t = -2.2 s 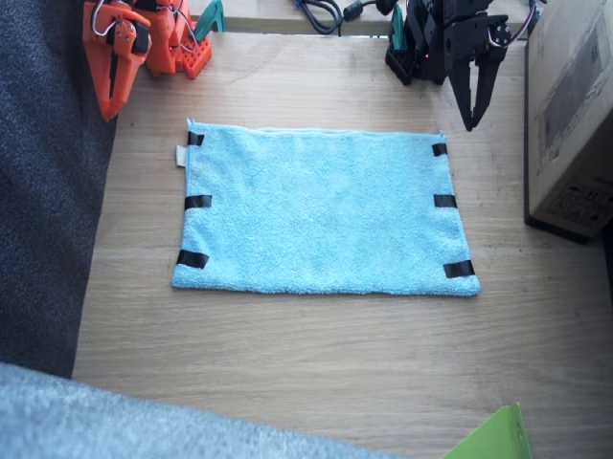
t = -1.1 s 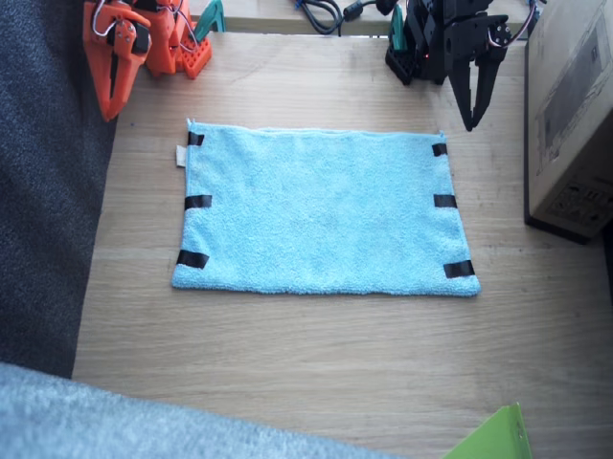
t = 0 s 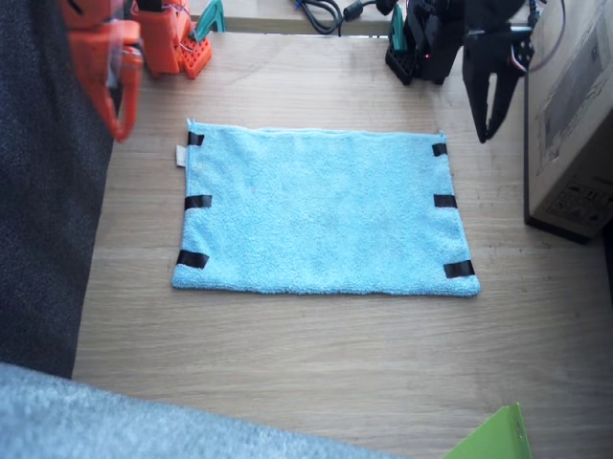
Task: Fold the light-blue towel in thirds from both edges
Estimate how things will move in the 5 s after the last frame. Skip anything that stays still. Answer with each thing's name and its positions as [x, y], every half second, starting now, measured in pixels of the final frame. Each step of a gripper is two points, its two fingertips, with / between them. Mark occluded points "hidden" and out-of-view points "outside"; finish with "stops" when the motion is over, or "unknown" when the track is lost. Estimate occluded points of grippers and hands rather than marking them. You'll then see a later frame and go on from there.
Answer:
left gripper: [118, 141]/[124, 139] [141, 152]/[153, 147] [164, 163]/[183, 156] [179, 173]/[201, 163] [182, 179]/[204, 167] [182, 179]/[204, 167] [182, 179]/[204, 167] [184, 178]/[204, 168] [186, 177]/[205, 169] [189, 177]/[201, 171] [187, 172]/[196, 166]
right gripper: [482, 142]/[488, 139] [481, 143]/[491, 140] [480, 143]/[494, 141] [472, 145]/[491, 144] [454, 150]/[479, 151] [446, 158]/[473, 162] [436, 172]/[462, 176] [434, 176]/[456, 179] [435, 178]/[452, 180] [434, 179]/[447, 179] [433, 179]/[445, 177]

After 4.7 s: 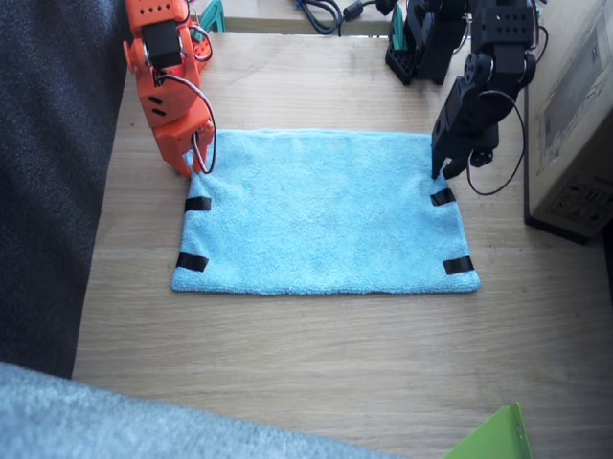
light-blue towel: [323, 212] [321, 210] [331, 211] [341, 211] [352, 211] [358, 209] [357, 208] [350, 209] [343, 209] [335, 209] [328, 208]
left gripper: [190, 178]/[198, 172] [186, 168]/[194, 163] [214, 159]/[221, 153] [242, 149]/[248, 144] [276, 158]/[281, 153] [306, 151]/[315, 127] [225, 182]/[250, 160] [210, 179]/[235, 159] [195, 177]/[221, 159] [184, 173]/[211, 156] [181, 166]/[209, 150]
right gripper: [434, 179]/[445, 178] [433, 179]/[444, 177] [433, 179]/[444, 177] [433, 179]/[444, 177] [433, 179]/[444, 177] [434, 178]/[444, 176] [429, 173]/[441, 171] [403, 164]/[413, 163] [378, 154]/[386, 155] [355, 148]/[364, 154] [337, 146]/[349, 163]

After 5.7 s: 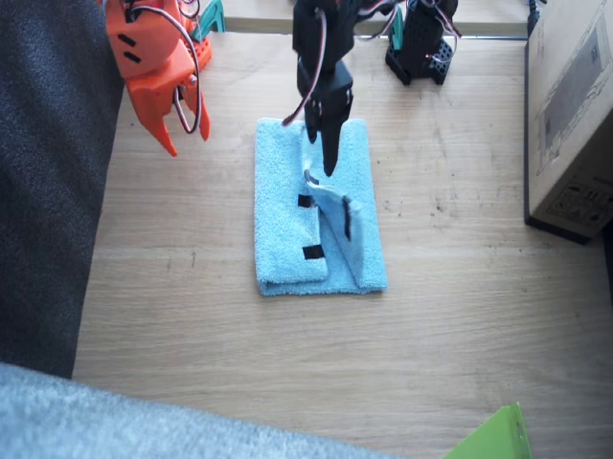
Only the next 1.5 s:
left gripper: [175, 156]/[206, 141] [161, 133]/[187, 120] [110, 133]/[116, 129] [109, 119]/[115, 116]
right gripper: [312, 143]/[329, 176] [338, 132]/[367, 159] [523, 110]/[528, 106] [472, 139]/[478, 135]

